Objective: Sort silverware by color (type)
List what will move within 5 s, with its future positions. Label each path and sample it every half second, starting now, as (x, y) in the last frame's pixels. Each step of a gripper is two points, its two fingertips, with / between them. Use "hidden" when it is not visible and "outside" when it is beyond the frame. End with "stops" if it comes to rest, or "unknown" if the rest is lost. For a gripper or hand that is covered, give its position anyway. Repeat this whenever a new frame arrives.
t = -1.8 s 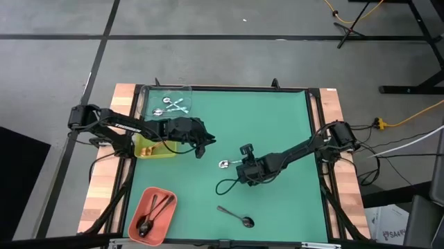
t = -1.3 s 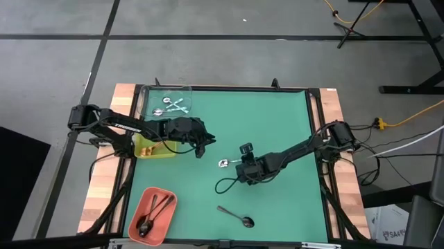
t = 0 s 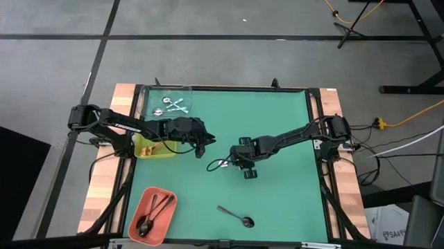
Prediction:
silver spoon: (232, 162) (225, 161) (218, 160) (206, 154) (202, 151) (201, 151) (200, 150) (200, 150) (200, 150) (198, 134) (194, 114)
robot's left gripper: (215, 138)/(216, 141) (215, 138)/(216, 141) (212, 140)/(212, 142) (206, 148)/(207, 149) (205, 149)/(206, 150) (205, 151)/(206, 151) (205, 151)/(206, 151) (205, 151)/(205, 151) (206, 150)/(206, 150) (207, 144)/(207, 144) (206, 123)/(206, 123)
robot's right gripper: (242, 162)/(241, 159) (239, 161)/(239, 161) (228, 158)/(228, 158) (215, 149)/(215, 149) (211, 145)/(211, 145) (209, 144)/(209, 144) (209, 144)/(209, 144) (209, 144)/(209, 144) (210, 146)/(208, 142) (214, 140)/(213, 135) (222, 130)/(223, 126)

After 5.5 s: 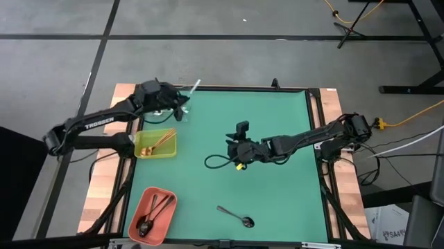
silver spoon: (190, 94) (180, 99) (172, 102) (170, 104) (169, 105) (169, 105) (169, 105) (169, 104) (169, 104) hidden hidden
robot's left gripper: (190, 98)/(190, 99) (172, 96)/(173, 97) (163, 105)/(163, 105) (164, 107)/(164, 107) (164, 107)/(164, 108) (164, 107)/(164, 108) (164, 106)/(164, 108) (161, 100)/(162, 102) (172, 97)/(173, 100) (181, 108)/(181, 111) (183, 112)/(183, 115)
robot's right gripper: (226, 140)/(227, 135) (225, 150)/(224, 144) (224, 152)/(223, 147) (224, 152)/(223, 147) (224, 153)/(223, 147) (224, 153)/(223, 147) (224, 153)/(223, 147) (225, 153)/(224, 147) (234, 162)/(233, 157) (244, 194)/(245, 189) (245, 215)/(246, 210)

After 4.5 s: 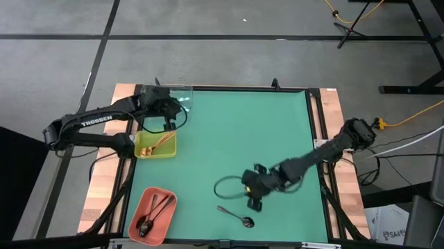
black spoon: (237, 217) (237, 217) (237, 217) (237, 217) (237, 217) (238, 216) (238, 215) (237, 215) (234, 211) (234, 198) (233, 182)
robot's right gripper: (244, 194)/(245, 189) (245, 215)/(246, 210) (240, 219)/(241, 213) (238, 220)/(239, 215) (240, 220)/(241, 214) (241, 218)/(241, 215) (241, 216)/(241, 216) (239, 216)/(239, 216) (235, 212)/(235, 212) (233, 205)/(233, 205) (239, 180)/(239, 180)

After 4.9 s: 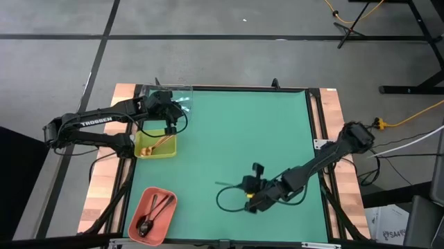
black spoon: (234, 187) (228, 163) (221, 140) (214, 116) (210, 119) (206, 121) (204, 123) (204, 124) stops
robot's left gripper: (183, 112)/(183, 115) (192, 118)/(192, 121) (196, 124)/(196, 127) (205, 118)/(205, 121) (204, 112)/(205, 116) (204, 119)/(204, 123) (204, 120)/(204, 123) (204, 121)/(203, 125) (204, 120)/(204, 124) stops
robot's right gripper: (237, 187)/(237, 187) (244, 152)/(244, 152) (227, 127)/(227, 127) (217, 116)/(217, 116) (216, 116)/(216, 116) (208, 120)/(208, 120) (208, 122)/(208, 122) stops

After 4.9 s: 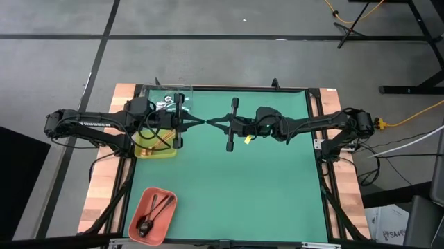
black spoon: (204, 122) (196, 138) (188, 153) (180, 169) (169, 184) (161, 198) (153, 211) stops
robot's left gripper: (204, 121)/(204, 121) (205, 121)/(205, 121) (205, 128)/(205, 128) (187, 162)/(187, 162) (176, 177)/(176, 177) (167, 192)/(167, 192) (160, 203)/(160, 203) (159, 203)/(160, 204) (156, 205)/(157, 207) (163, 208)/(164, 209) (199, 181)/(199, 182)
robot's right gripper: (207, 123)/(207, 122) (209, 122)/(210, 114) (229, 124)/(230, 116) (249, 121)/(250, 113) (270, 118)/(271, 110) (280, 115)/(281, 108) (281, 118)/(282, 111) (276, 121)/(277, 113) (274, 122)/(274, 115) (273, 125)/(273, 117) (256, 132)/(256, 124)

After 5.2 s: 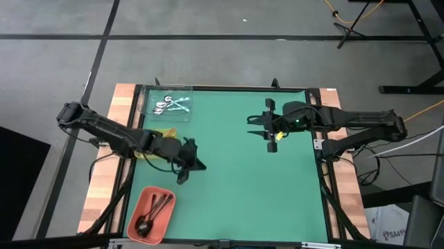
robot's left gripper: (206, 169)/(206, 170) (190, 139)/(189, 139) (161, 122)/(161, 123) (151, 124)/(151, 125) (151, 125)/(151, 126) (151, 125)/(151, 125) (157, 129)/(157, 130) (168, 137)/(168, 137) (175, 140)/(175, 141) stops
robot's right gripper: (248, 132)/(248, 124) (256, 123)/(256, 122) (288, 119)/(288, 118) (308, 119)/(308, 118) (310, 127)/(309, 126) (308, 130)/(308, 129) (298, 133)/(298, 132) (287, 136)/(287, 135) (279, 137)/(279, 136) stops

